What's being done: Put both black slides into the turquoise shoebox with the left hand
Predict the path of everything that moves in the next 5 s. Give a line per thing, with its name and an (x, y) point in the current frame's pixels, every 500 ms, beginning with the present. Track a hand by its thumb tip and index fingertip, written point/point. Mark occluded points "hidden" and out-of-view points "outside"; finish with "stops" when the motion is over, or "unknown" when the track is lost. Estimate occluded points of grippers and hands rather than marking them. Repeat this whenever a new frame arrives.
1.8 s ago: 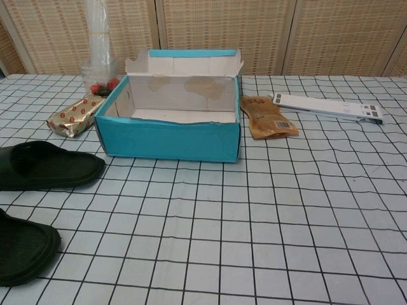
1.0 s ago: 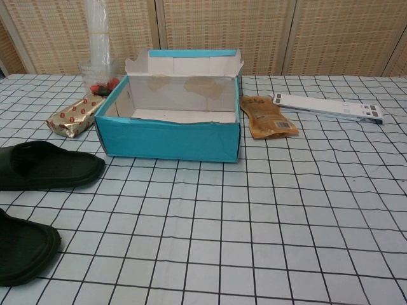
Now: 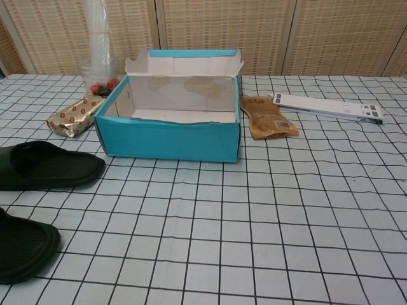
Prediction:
black slide: (19, 245) (21, 245) (23, 176) (33, 109) (132, 64) (167, 74) (165, 102) (170, 112) (172, 113) stops
left robot hand: outside outside outside outside (102, 74)/(132, 56) (157, 79)/(172, 65) (156, 101)/(167, 93) (163, 113)/(175, 104) (165, 114)/(184, 89) (168, 108)/(191, 69) (125, 108)/(149, 60)

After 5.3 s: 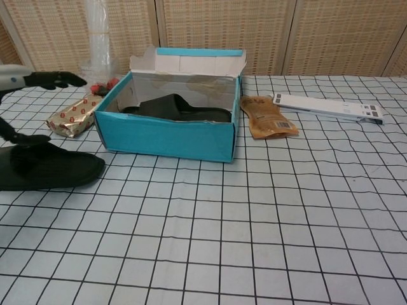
black slide: (41, 167) (41, 167) (40, 167) (38, 165) (38, 154) (59, 102) (135, 64) (192, 83) (197, 104) (194, 109) (192, 101)
left robot hand: (50, 139)/(86, 83) (16, 178)/(52, 131) (14, 174)/(38, 146) (13, 171)/(36, 156) (10, 160)/(35, 143) (24, 105)/(51, 91) (100, 70)/(135, 54) (163, 85)/(191, 73) (171, 107)/(196, 98) (164, 121)/(188, 111) (164, 109)/(187, 96)

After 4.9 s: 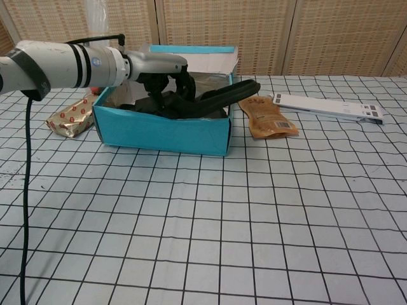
black slide: (170, 109) (169, 108) (165, 108) (160, 109) (149, 109) (160, 109) (163, 107) (160, 102) (169, 100) stops
black slide: (195, 104) (181, 88) (162, 100) (158, 112) (145, 119) (158, 114) (160, 110) (158, 104) (170, 99) stops
turquoise shoebox: (170, 104) (168, 103) (164, 103) (160, 104) (151, 104) (160, 105) (162, 104) (160, 99) (168, 97) stops
left robot hand: (166, 114)/(189, 100) (156, 91)/(181, 78) (135, 109)/(160, 97) (127, 126)/(153, 116) (120, 130)/(146, 124) (135, 123)/(160, 114) (136, 118)/(158, 114) (135, 134)/(158, 109) (140, 112)/(166, 77) (121, 87)/(146, 44) outside

